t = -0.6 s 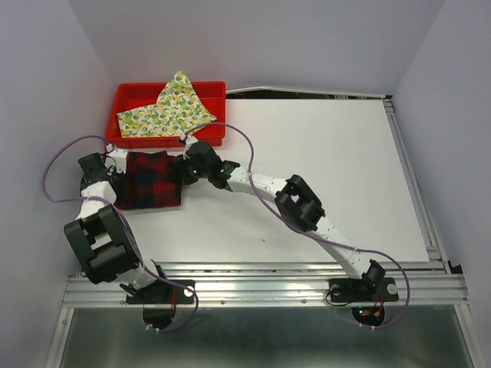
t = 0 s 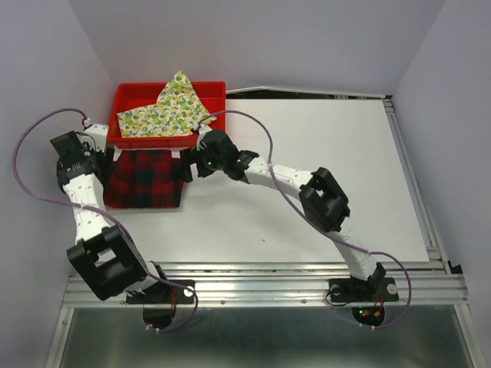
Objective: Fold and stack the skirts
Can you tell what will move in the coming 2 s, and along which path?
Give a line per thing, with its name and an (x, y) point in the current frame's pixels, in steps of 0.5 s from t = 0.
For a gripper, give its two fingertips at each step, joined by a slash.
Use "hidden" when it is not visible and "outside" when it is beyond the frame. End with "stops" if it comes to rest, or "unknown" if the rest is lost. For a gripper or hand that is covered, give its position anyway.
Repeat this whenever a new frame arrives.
robot's left gripper: (78, 168)/(103, 172) (104, 172)/(110, 173) (100, 186)/(113, 186) (87, 146)/(108, 150) (189, 134)/(210, 150)
robot's right gripper: (179, 174)/(198, 166) (235, 144)/(256, 139) (253, 151)/(274, 146) (261, 149)/(282, 142) (325, 155)/(348, 154)

